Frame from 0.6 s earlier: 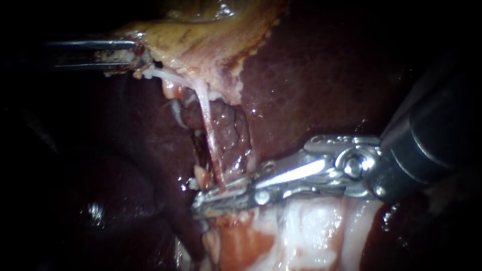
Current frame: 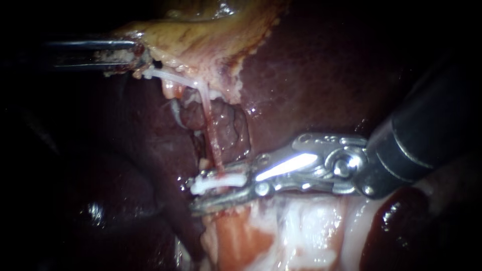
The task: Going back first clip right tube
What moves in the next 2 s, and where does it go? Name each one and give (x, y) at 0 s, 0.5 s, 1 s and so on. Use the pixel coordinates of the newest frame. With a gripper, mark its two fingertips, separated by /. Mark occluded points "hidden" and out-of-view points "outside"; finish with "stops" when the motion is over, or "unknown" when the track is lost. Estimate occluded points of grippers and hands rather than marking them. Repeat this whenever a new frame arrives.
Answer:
yellow-green gallbladder: (209, 38) (210, 38) (215, 42) (221, 46) (225, 49)
white surgical clip: (218, 183) (222, 181) (225, 184) (229, 187) (233, 190)
white surgical clip: (173, 78) (173, 78) (181, 83) (190, 89) (198, 94)
left gripper: (145, 45)/(141, 69) (146, 45)/(141, 69) (155, 50)/(150, 73) (166, 57)/(161, 78) (175, 62)/(170, 83)
right gripper: (191, 183)/(191, 211) (228, 148)/(222, 192) (253, 137)/(247, 184) (275, 131)/(271, 179) (292, 126)/(291, 175)

